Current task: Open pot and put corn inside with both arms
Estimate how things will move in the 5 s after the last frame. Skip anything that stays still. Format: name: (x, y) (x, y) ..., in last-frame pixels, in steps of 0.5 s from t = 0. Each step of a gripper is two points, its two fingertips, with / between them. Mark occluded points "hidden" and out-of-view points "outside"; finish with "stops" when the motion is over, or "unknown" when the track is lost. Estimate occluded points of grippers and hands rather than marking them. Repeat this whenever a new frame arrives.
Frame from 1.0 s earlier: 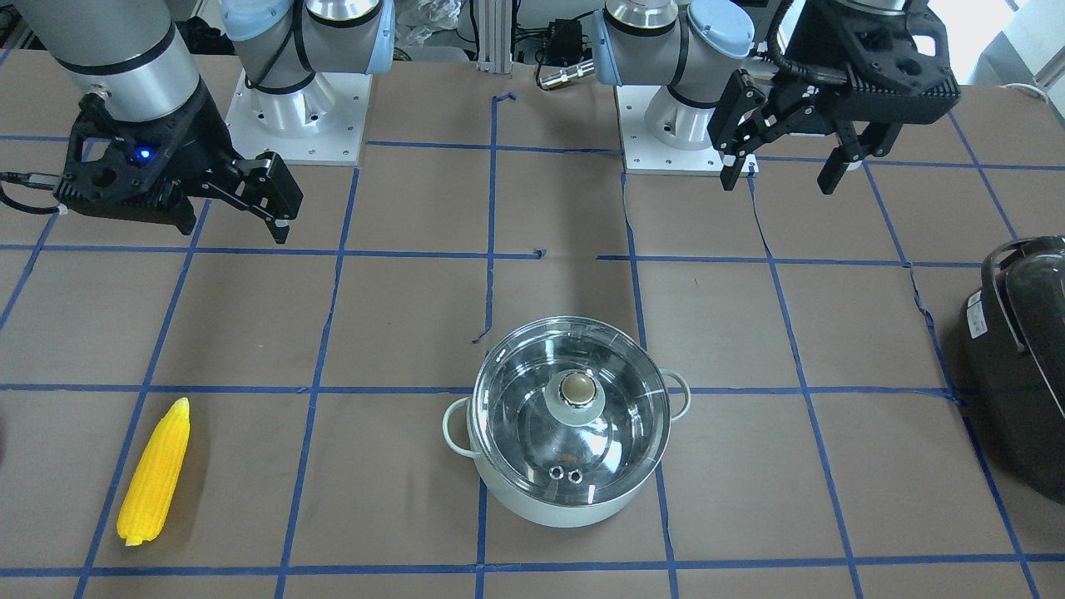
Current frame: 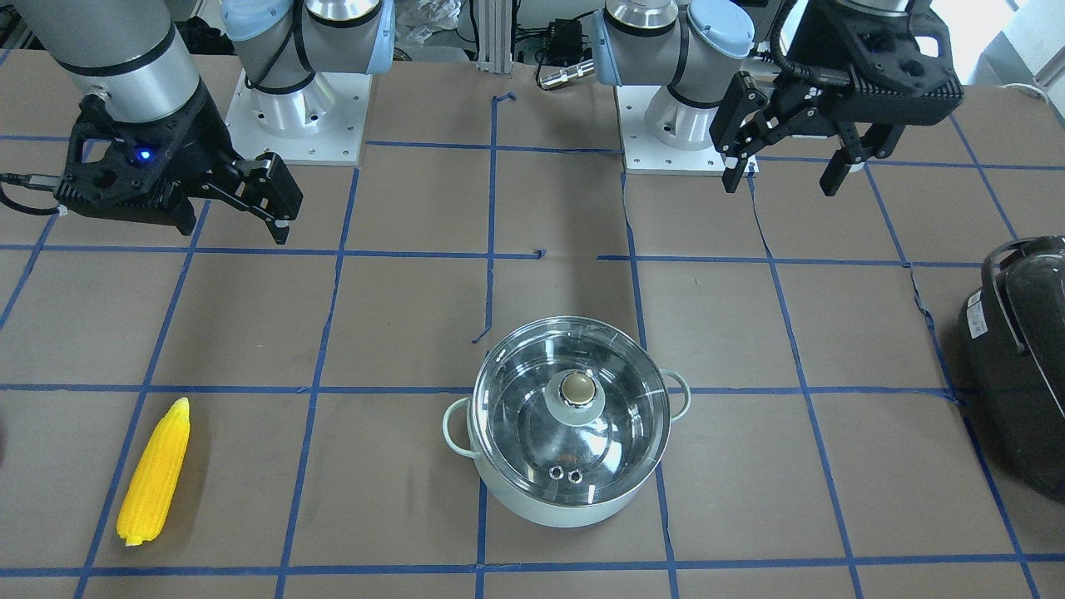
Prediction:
yellow corn cob: (155, 471) (155, 471) (155, 471) (155, 471) (155, 471) (155, 471) (155, 471) (155, 471) (155, 471) (177, 469) (236, 465)
glass pot lid: (571, 408) (571, 408) (571, 408) (571, 408) (571, 408) (571, 408) (571, 408) (571, 407) (578, 398) (622, 392) (730, 392)
robot's left gripper: (820, 192)/(730, 189) (816, 196)/(727, 193) (811, 205)/(724, 204) (784, 235)/(698, 235) (653, 347)/(573, 348) (613, 400)/(539, 397) (609, 404)/(538, 401) (600, 399)/(546, 397) (594, 395)/(554, 393) (636, 365)/(593, 364) (780, 347)/(739, 352)
robot's right gripper: (279, 238)/(193, 230) (280, 238)/(194, 230) (281, 237)/(195, 229) (279, 237)/(193, 229) (271, 228)/(184, 218) (232, 285)/(148, 270) (174, 372)/(101, 353) (171, 438)/(106, 419) (193, 457)/(133, 439) (190, 463)/(141, 448) (166, 470)/(138, 462)

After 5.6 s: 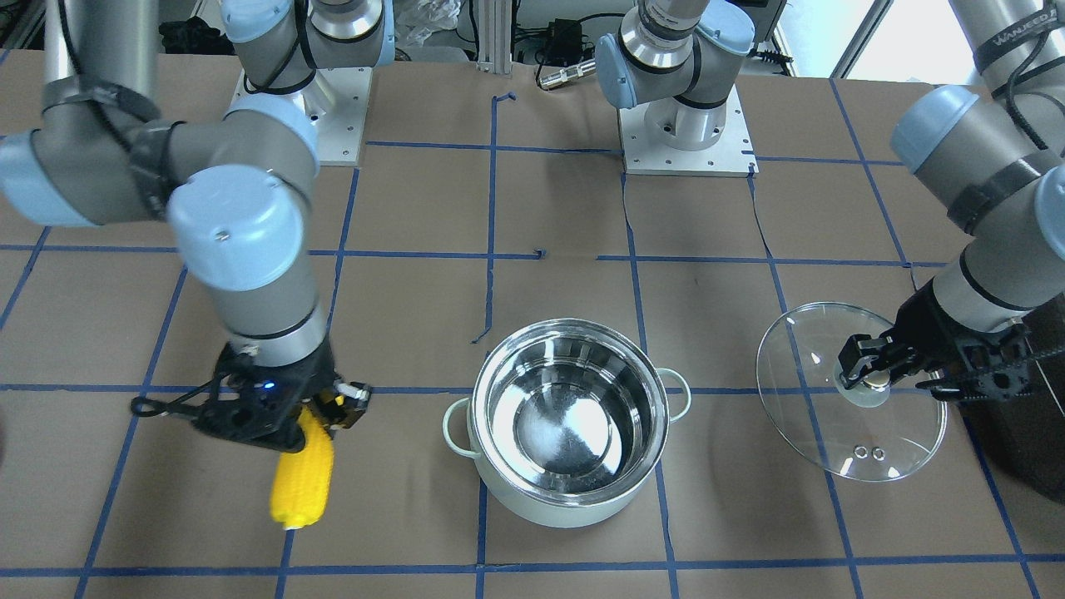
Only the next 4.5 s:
yellow corn cob: (304, 459) (497, 397) (532, 400) (547, 412) (562, 424) stops
glass pot lid: (852, 391) (831, 399) (824, 402) (818, 405) stops
robot's left gripper: (875, 380)/(841, 383) (855, 390)/(824, 391) (845, 394)/(816, 395) (842, 395)/(813, 396) (844, 395)/(810, 396) (853, 379)/(807, 382) (809, 319)/(748, 324) (744, 254)/(670, 254) (765, 207)/(682, 207) (788, 193)/(702, 194)
robot's right gripper: (320, 433)/(292, 427) (510, 369)/(485, 364) (573, 374)/(550, 370) (578, 384)/(555, 379) (594, 387)/(545, 378) (595, 375)/(522, 362) (479, 373)/(399, 358) (337, 330)/(252, 314) (293, 256)/(205, 242) (284, 235)/(197, 222)

